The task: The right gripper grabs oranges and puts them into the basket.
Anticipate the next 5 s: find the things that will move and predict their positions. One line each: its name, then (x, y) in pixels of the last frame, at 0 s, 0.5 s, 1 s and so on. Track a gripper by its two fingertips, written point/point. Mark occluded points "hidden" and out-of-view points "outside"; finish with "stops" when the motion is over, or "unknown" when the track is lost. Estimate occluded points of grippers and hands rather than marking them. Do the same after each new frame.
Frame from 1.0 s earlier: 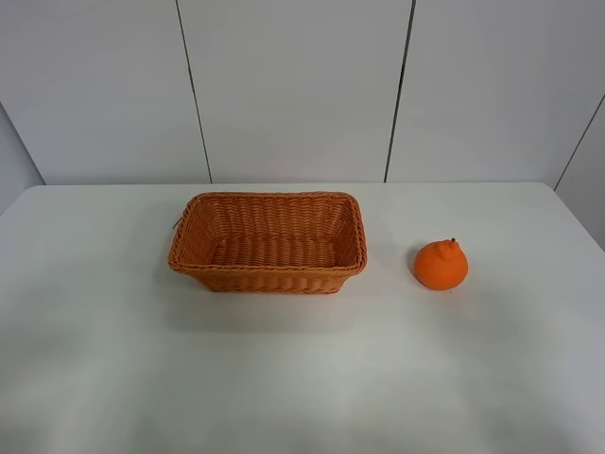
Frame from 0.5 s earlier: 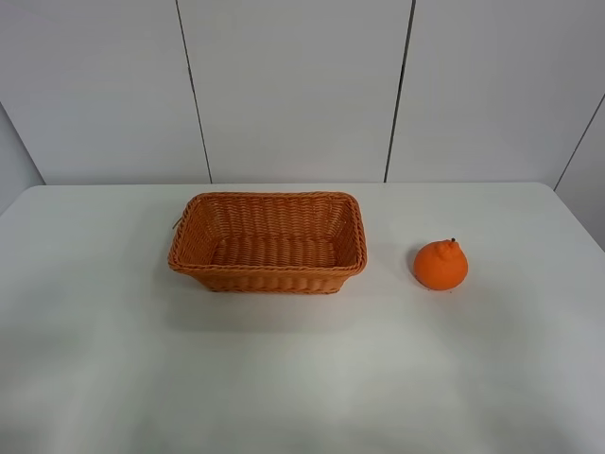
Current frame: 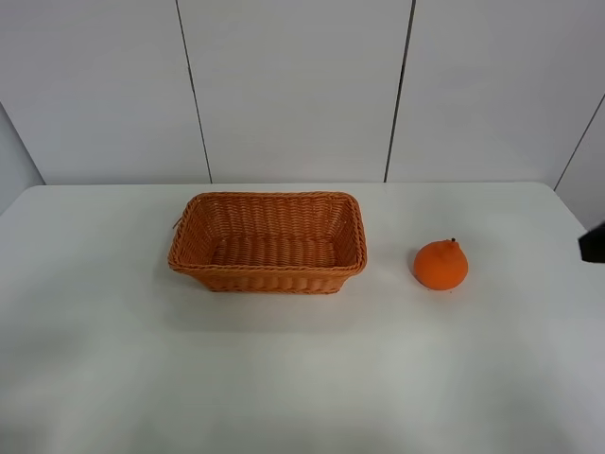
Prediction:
orange fruit: (441, 265) (441, 265) (441, 265) (441, 266) (446, 249) (455, 156) (348, 159) (294, 220) (285, 236) stops
right gripper: outside (467, 222)/(536, 218) (428, 237)/(487, 232) (418, 278)/(472, 272) (438, 258)/(468, 244) (447, 163)/(479, 147) (343, 166)/(371, 148) (289, 227)/(311, 212) (263, 239)/(307, 220) (280, 182)/(333, 166) (377, 138)/(433, 132)

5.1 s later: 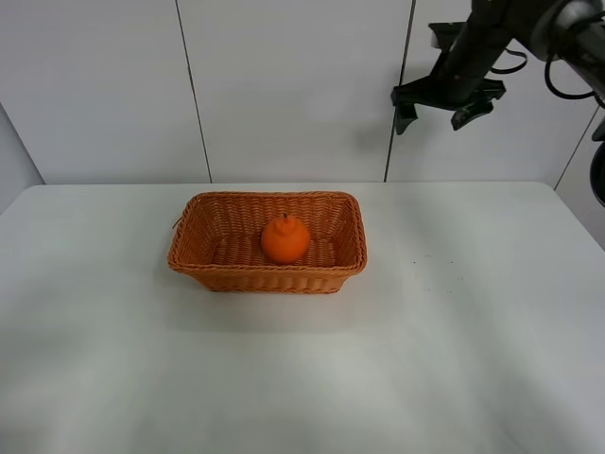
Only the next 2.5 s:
right gripper: (399, 133)/(456, 130) (449, 142)/(512, 141) (490, 161)/(567, 159) outside outside outside

